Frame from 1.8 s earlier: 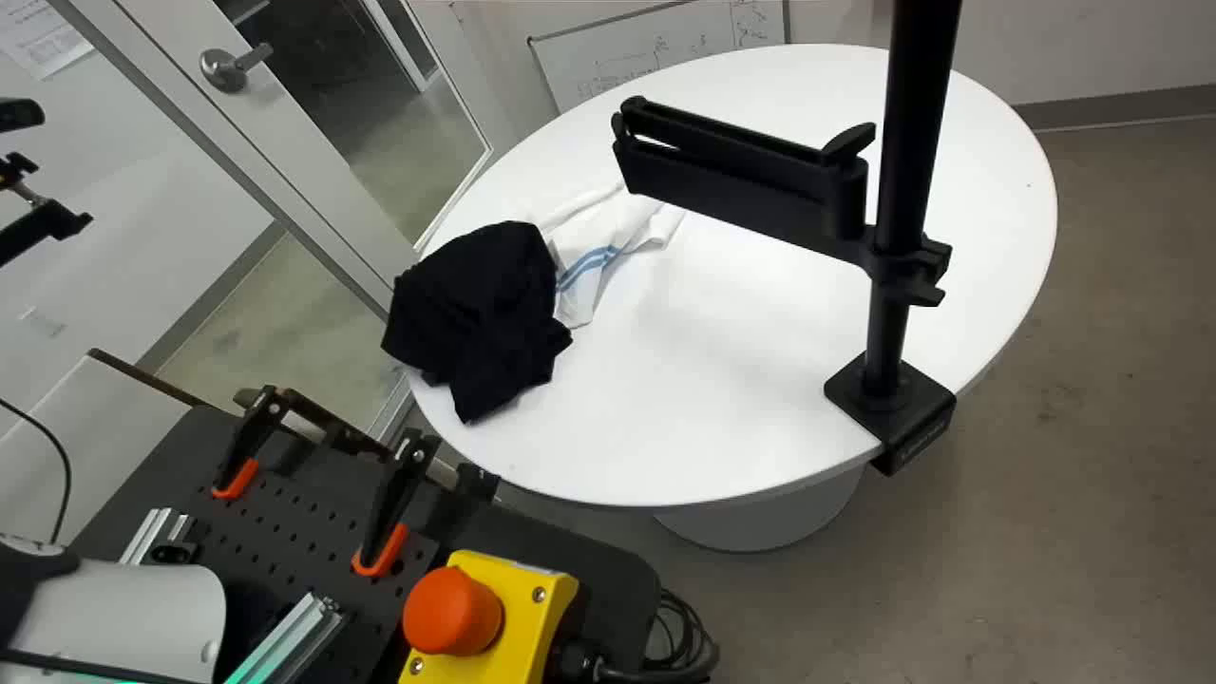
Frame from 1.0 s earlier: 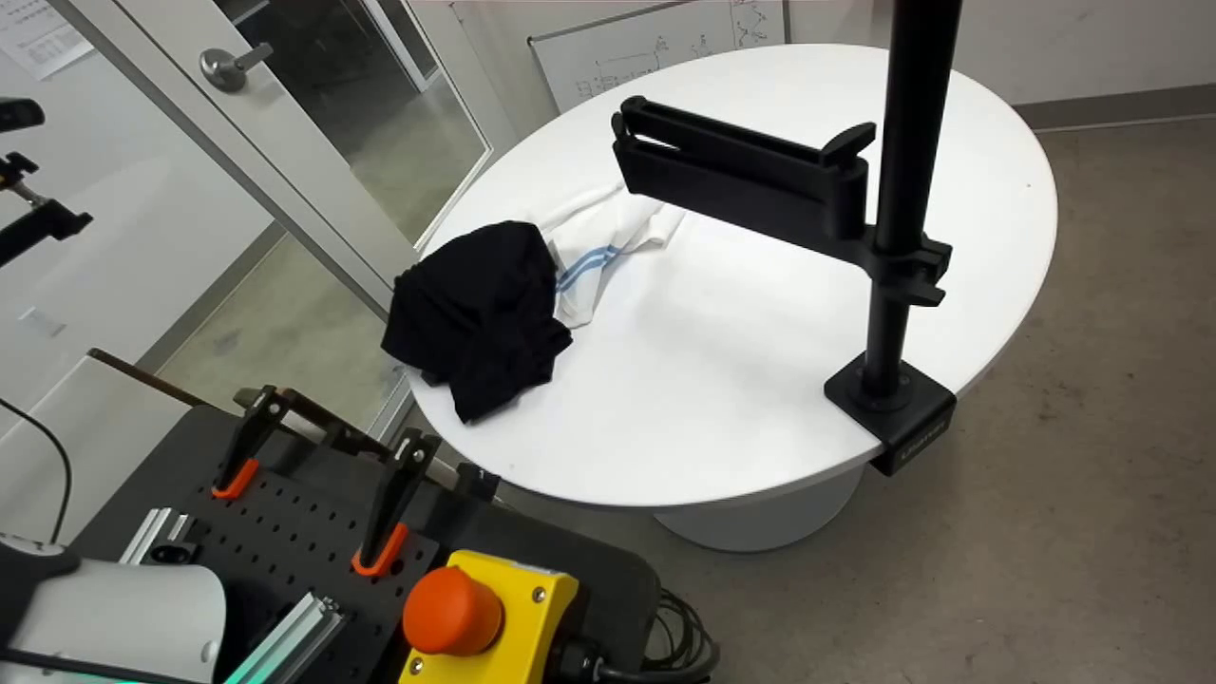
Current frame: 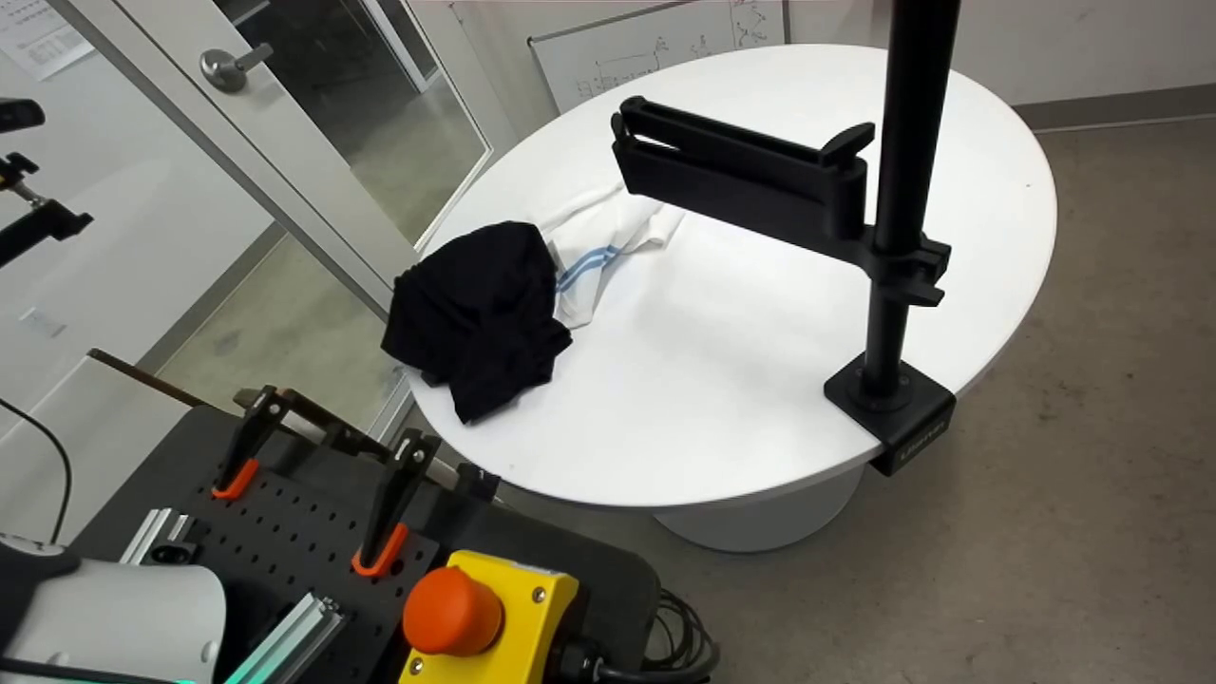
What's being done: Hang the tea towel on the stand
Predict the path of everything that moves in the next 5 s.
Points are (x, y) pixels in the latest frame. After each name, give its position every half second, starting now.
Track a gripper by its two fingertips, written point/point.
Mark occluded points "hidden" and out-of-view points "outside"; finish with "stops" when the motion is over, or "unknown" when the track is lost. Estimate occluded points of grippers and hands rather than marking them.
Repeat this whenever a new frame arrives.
white tea towel with blue stripes: (600, 239) (600, 239) (600, 239) (600, 239) (600, 239) (600, 239) (600, 239) (600, 239) (600, 239) (602, 235) (591, 212)
gripper: outside (474, 19)/(422, 37) (519, 96)/(473, 100) (543, 137)/(503, 135) (578, 153)/(541, 148) (591, 185)/(558, 177) (595, 191)/(567, 184) (602, 197)/(575, 191) (598, 206)/(588, 204) (594, 191)/(593, 191) (580, 138)/(579, 138)

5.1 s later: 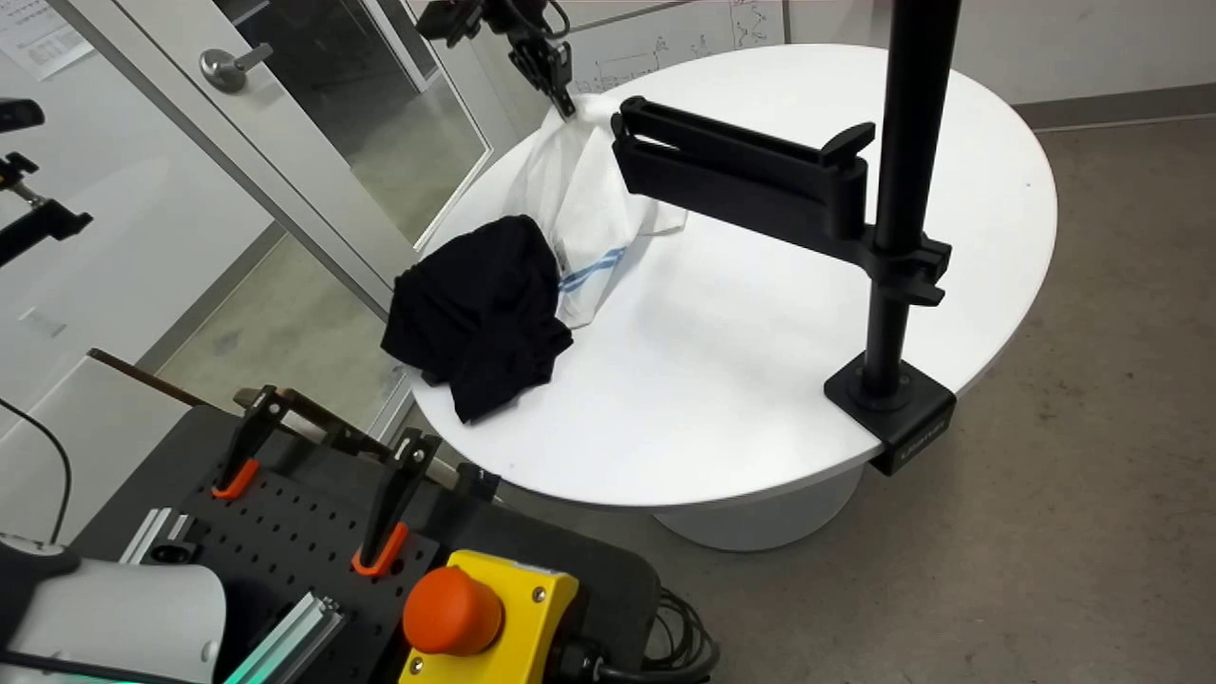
white tea towel with blue stripes: (587, 203) (568, 169) (529, 170) (490, 172) (463, 176) (515, 184) (593, 169) (671, 158) (696, 163) (707, 159) (716, 161)
gripper: (572, 119)/(571, 119) (513, 56)/(512, 56) outside outside outside outside outside outside outside outside outside

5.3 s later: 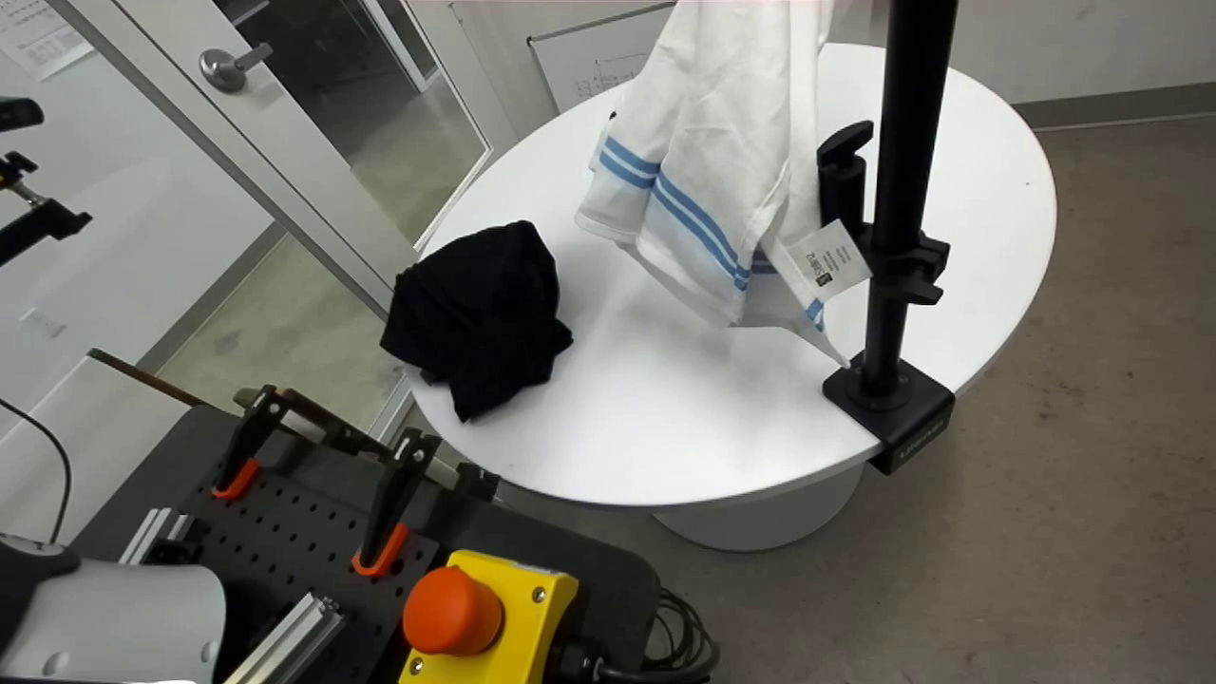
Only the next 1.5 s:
white tea towel with blue stripes: (722, 163) (727, 169) (718, 201) (720, 200)

